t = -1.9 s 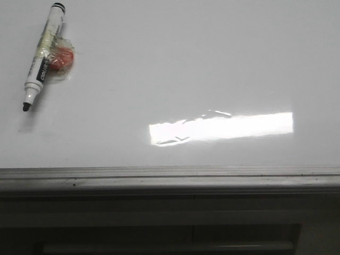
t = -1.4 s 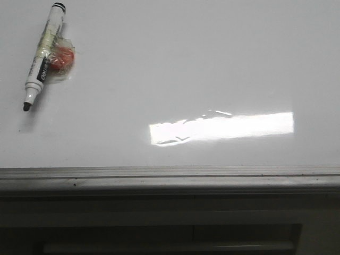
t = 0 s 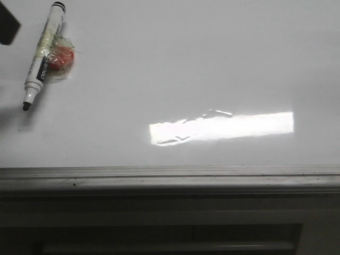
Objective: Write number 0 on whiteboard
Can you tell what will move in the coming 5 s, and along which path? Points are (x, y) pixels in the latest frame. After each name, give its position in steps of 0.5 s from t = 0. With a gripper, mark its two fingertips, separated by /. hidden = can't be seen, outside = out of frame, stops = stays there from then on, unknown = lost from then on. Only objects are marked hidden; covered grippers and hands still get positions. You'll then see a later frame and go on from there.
white marker with taped red magnet: (47, 56) (53, 57) (72, 34) (94, 2) (95, 2) (97, 3) (162, 0) hidden (183, 1) (177, 1) (188, 1)
left black gripper: (16, 34)/(0, 61) (48, 69)/(32, 78) (81, 61)/(66, 59) (108, 27)/(93, 23) (106, 28)/(92, 23) (105, 30)/(90, 24) outside outside outside outside outside

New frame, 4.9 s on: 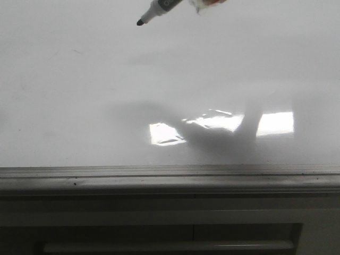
white marker with taped red magnet: (173, 1) (252, 2) (221, 2) (221, 4) (205, 16) (236, 30) (266, 9) (201, 19) hidden hidden hidden
right black gripper: outside outside outside outside (203, 16)/(210, 14) (246, 28)/(251, 22) (277, 10)/(281, 4) (210, 20)/(215, 13) outside outside outside

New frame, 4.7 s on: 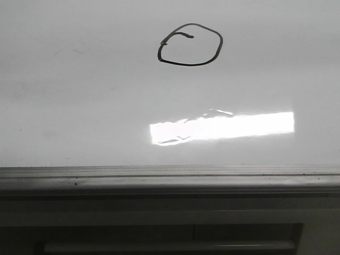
white marker with taped red magnet: hidden hidden hidden hidden hidden (54, 29) (59, 35) (65, 50) (66, 52) (66, 50) (66, 49)
left black gripper: outside outside outside outside (43, 2)/(31, 7) (76, 65)/(64, 74) (80, 64)/(67, 73) (96, 52)/(64, 70) outside outside outside

